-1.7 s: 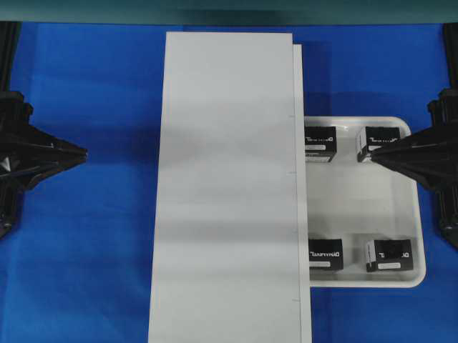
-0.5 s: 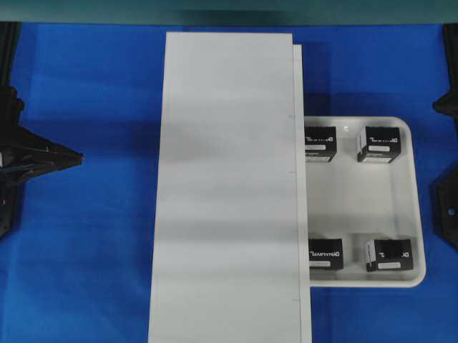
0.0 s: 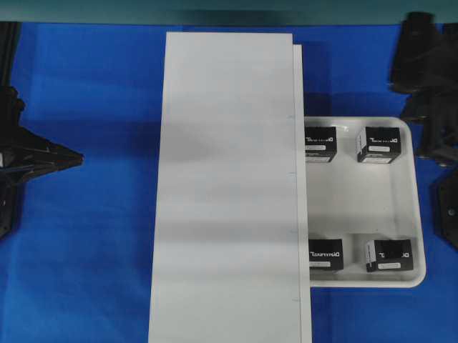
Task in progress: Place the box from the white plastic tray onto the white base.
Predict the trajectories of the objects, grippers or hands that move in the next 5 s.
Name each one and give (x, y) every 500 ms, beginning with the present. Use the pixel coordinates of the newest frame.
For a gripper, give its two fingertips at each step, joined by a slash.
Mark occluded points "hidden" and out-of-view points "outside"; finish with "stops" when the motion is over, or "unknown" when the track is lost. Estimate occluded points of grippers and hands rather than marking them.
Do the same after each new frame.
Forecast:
robot's right gripper: (401, 122)/(401, 122) (360, 119)/(360, 118) (336, 133)/(335, 110) (330, 156)/(329, 109) (321, 157)/(318, 114) (315, 157)/(313, 114) (319, 162)/(316, 120) (316, 169)/(313, 126) (314, 169)/(311, 127) (314, 168)/(313, 135) (321, 171)/(320, 147)

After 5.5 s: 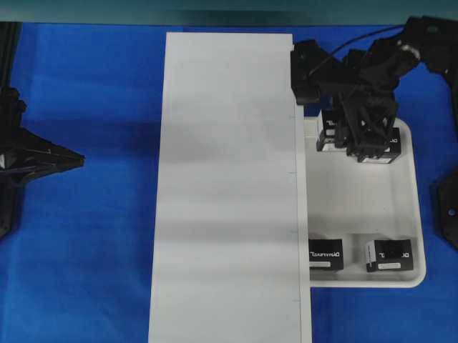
small black box with white labels: (337, 131) (321, 104) (307, 84) (294, 86) (286, 88) (281, 91) (279, 94) stops
robot's right gripper: (336, 150)/(334, 123) (319, 117)/(317, 89) (304, 101)/(303, 73) (288, 103)/(287, 76) (282, 105)/(282, 79) (277, 110)/(277, 84) (276, 112)/(275, 85) (276, 113)/(275, 87) (274, 114)/(273, 88) (272, 113)/(271, 87) (272, 116)/(271, 85)

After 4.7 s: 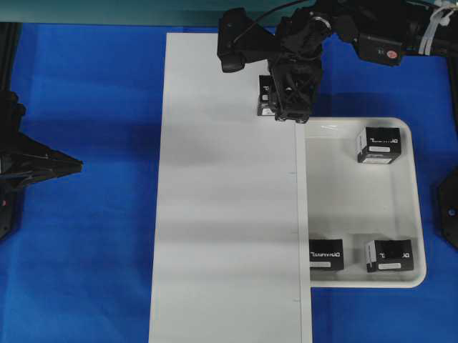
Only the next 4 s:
robot's right gripper: (272, 113)/(271, 87) (271, 123)/(270, 80) (269, 124)/(268, 80) (272, 110)/(278, 63) (274, 109)/(282, 56) (302, 119)/(314, 67) (333, 125)/(344, 73) (360, 135)/(370, 82) (373, 132)/(384, 79)

